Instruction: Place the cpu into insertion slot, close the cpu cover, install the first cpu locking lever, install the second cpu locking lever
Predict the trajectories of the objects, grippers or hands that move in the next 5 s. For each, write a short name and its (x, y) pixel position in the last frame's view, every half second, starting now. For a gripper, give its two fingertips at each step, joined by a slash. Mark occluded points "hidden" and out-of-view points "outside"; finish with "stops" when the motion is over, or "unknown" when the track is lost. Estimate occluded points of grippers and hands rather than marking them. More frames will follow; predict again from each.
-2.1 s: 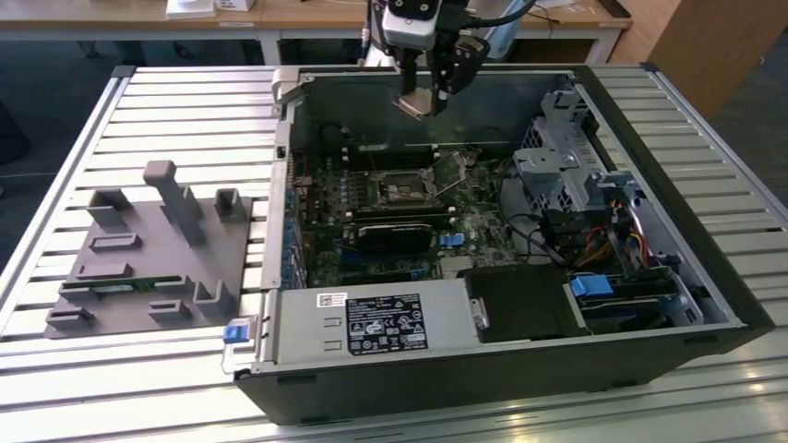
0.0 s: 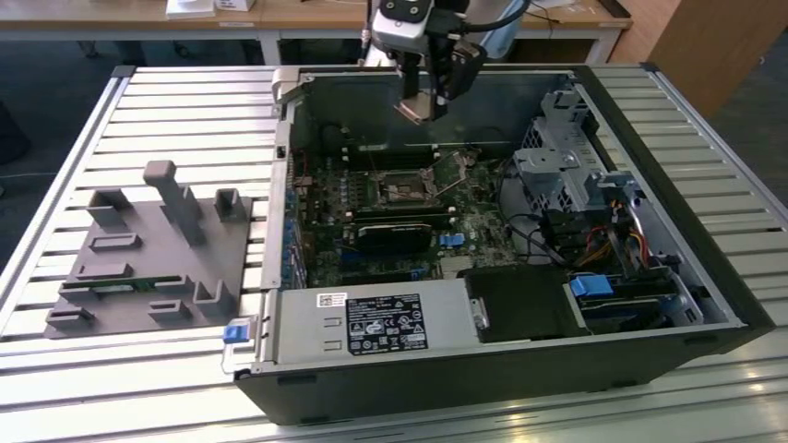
silver square CPU: (419, 108) (419, 111) (419, 113) (419, 116) (419, 118) (419, 120) (419, 121) (419, 123) stops
gripper: (434, 126)/(411, 108) (434, 129)/(412, 110) (432, 133)/(413, 113) (431, 136)/(414, 115) (430, 138)/(415, 117) (429, 140)/(416, 118) (429, 141)/(416, 119) (428, 142)/(416, 120) (427, 143)/(417, 121) stops

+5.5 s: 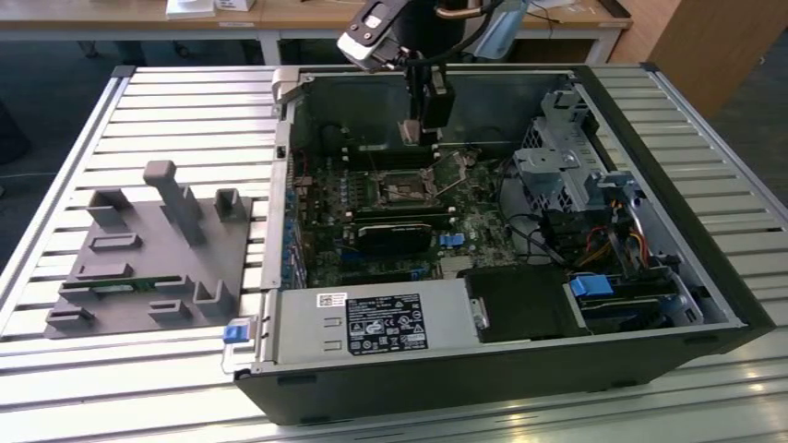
silver square CPU: (419, 130) (419, 134) (419, 138) (419, 141) (419, 143) (418, 145) (417, 146) (417, 147) stops
gripper: (426, 152)/(418, 130) (425, 155)/(419, 132) (425, 158)/(418, 136) (425, 161)/(418, 139) (424, 163)/(418, 140) (424, 164)/(418, 142) (424, 166)/(417, 143) stops

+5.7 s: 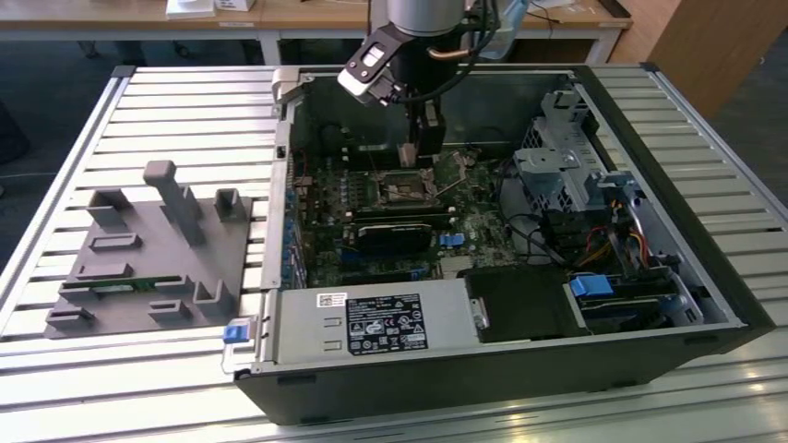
silver square CPU: (416, 155) (416, 157) (416, 159) (416, 161) (416, 163) (416, 164) (416, 165) (416, 166) (415, 169) stops
gripper: (422, 174)/(417, 152) (422, 176)/(417, 154) (421, 178)/(416, 156) (421, 180)/(416, 158) (421, 182)/(416, 160) (420, 183)/(415, 161) (421, 184)/(416, 162) (421, 185)/(416, 163) (420, 186)/(415, 165) (419, 189)/(414, 168) (417, 192)/(412, 170)

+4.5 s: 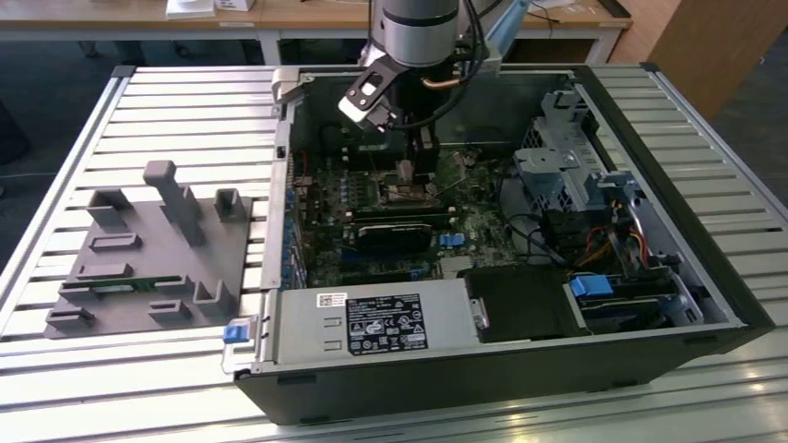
silver square CPU: (414, 171) (412, 174) (410, 177) (409, 180) (407, 182) stops
gripper: (419, 189)/(414, 168) (417, 192)/(412, 170) (415, 192)/(410, 172) (414, 196)/(408, 175) (411, 197)/(406, 177) stops

